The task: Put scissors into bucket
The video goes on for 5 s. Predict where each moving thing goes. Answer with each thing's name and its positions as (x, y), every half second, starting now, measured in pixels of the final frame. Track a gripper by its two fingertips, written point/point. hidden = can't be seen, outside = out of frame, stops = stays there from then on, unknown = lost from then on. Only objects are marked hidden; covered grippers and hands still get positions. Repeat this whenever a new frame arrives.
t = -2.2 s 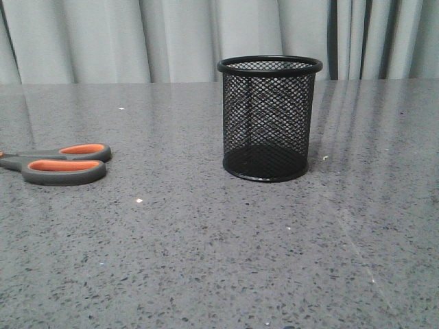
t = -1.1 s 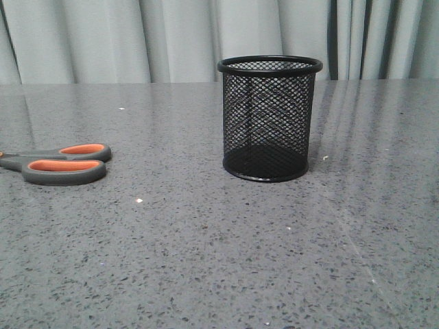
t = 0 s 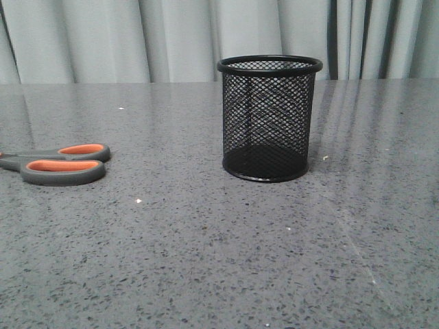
grey and orange scissors: (45, 163) (45, 163) (45, 163) (45, 163) (45, 163) (45, 163) (45, 163) (45, 163) (47, 121) (48, 69) hidden
robot's left gripper: outside outside outside outside outside outside (5, 137)/outside (17, 150)/outside (13, 156)/outside (23, 103)/(8, 112) outside

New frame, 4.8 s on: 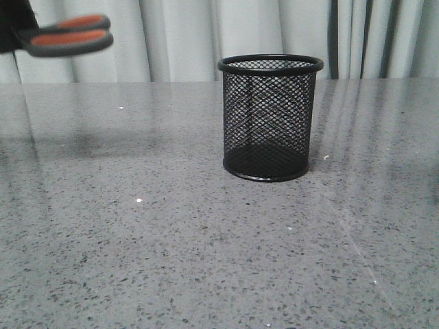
grey and orange scissors: (49, 38) hidden hidden hidden hidden hidden hidden hidden hidden hidden (314, 10)
robot's left gripper: (9, 38)/outside outside outside outside outside outside outside outside outside stops

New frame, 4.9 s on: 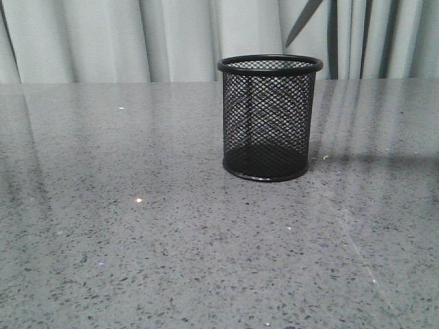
grey and orange scissors: (313, 5) (317, 29) (305, 53) (307, 60) stops

